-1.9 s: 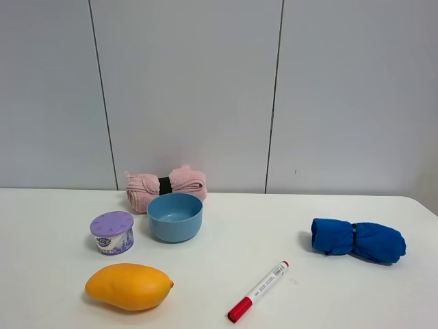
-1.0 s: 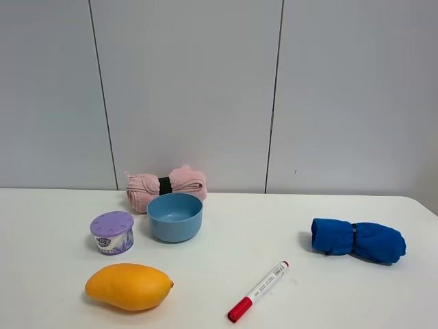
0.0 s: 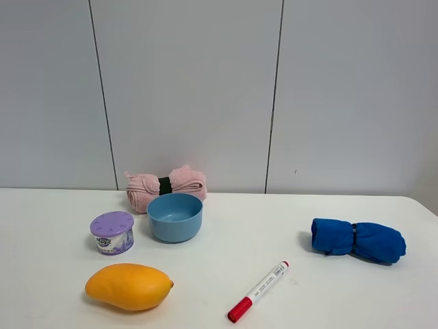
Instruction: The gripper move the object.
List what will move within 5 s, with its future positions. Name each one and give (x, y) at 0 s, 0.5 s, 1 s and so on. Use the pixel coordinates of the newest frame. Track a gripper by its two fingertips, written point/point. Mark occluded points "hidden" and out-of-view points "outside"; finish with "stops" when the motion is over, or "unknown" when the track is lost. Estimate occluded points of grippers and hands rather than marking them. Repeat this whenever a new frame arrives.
black robot gripper: outside outside outside outside (67, 173)/(122, 184) (82, 197)/(123, 218) (91, 210)/(129, 232) (98, 219)/(134, 243) (100, 225)/(136, 248) (103, 227)/(133, 245) (103, 223)/(130, 239)

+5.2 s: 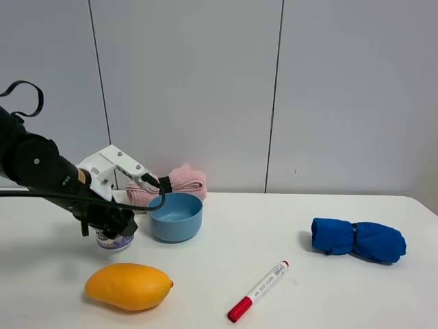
small tub with purple lid: (113, 228) (106, 182) (150, 161) (192, 165) (227, 184) (241, 200) (244, 213) (243, 219) (240, 222) stops
black robot gripper: (103, 221)/(129, 236) (95, 176)/(126, 189) (136, 154)/(172, 165) (178, 158)/(214, 168) (214, 179)/(247, 189) (228, 195)/(258, 206) (232, 210)/(260, 222) (231, 217)/(259, 231) (226, 217)/(260, 233) (223, 216)/(261, 233) (221, 198)/(262, 216)

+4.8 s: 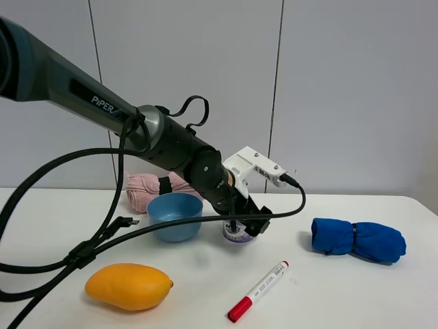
black robot gripper: (221, 215)/(262, 232) (220, 180)/(263, 199) (198, 111)/(246, 133) (92, 106)/(144, 123) (38, 103)/(92, 118) outside outside outside outside outside outside

